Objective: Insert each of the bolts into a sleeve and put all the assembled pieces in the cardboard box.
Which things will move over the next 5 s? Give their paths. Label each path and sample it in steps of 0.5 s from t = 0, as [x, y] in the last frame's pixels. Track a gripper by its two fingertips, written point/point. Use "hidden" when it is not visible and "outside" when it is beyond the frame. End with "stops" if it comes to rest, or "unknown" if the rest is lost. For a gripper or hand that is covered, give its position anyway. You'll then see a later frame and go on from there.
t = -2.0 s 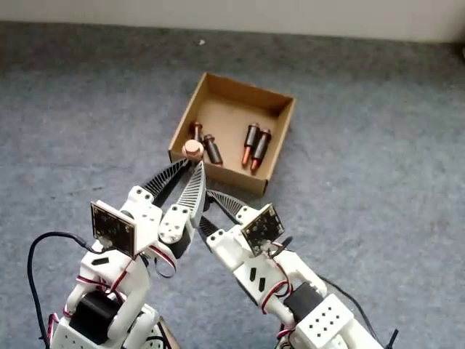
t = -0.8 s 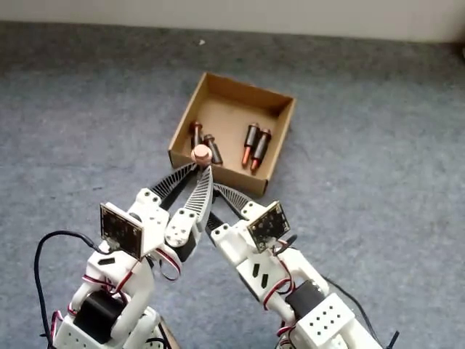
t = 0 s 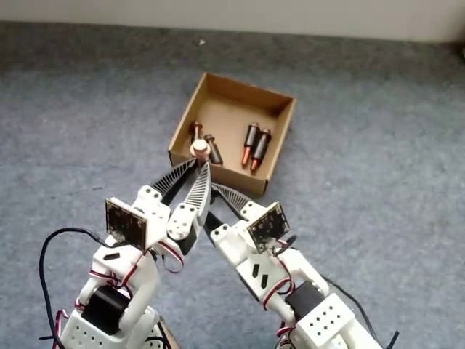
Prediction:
copper bolt: [202, 164] [211, 153] [225, 167] [235, 170] [238, 157] [242, 143] [246, 139] [229, 147] [225, 149] stops
black sleeve: [209, 194] [217, 186] [227, 181] [234, 172] [238, 157] [241, 141] [245, 136] [227, 143] [222, 144] stops
left gripper: [195, 159]/[208, 163] [191, 169]/[213, 174] [182, 169]/[206, 175] [171, 173]/[195, 180] [156, 185]/[176, 192] [141, 197]/[157, 203] [132, 204]/[146, 209] stops
right gripper: [199, 193]/[212, 184] [208, 185]/[222, 177] [216, 180]/[233, 172] [223, 171]/[241, 164] [227, 157]/[245, 150] [231, 142]/[249, 137] [235, 136]/[253, 131] [237, 140]/[260, 136] [249, 164]/[272, 159] [260, 175]/[282, 168] [271, 190]/[279, 187]

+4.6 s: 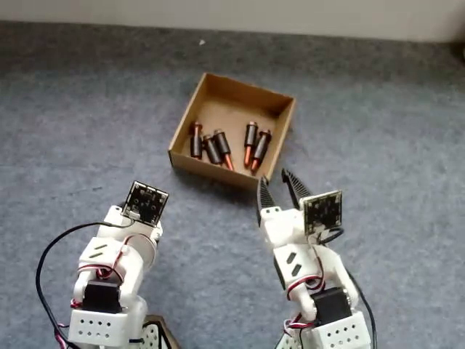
left gripper: [132, 204]/[146, 209] [132, 204]/[146, 209] [132, 204]/[146, 209] [132, 220]/[142, 224] [131, 245]/[139, 248] [131, 250]/[138, 253] stops
right gripper: [262, 177]/[283, 169] [273, 193]/[278, 192] [270, 228]/[275, 225] [272, 246]/[277, 242] stops

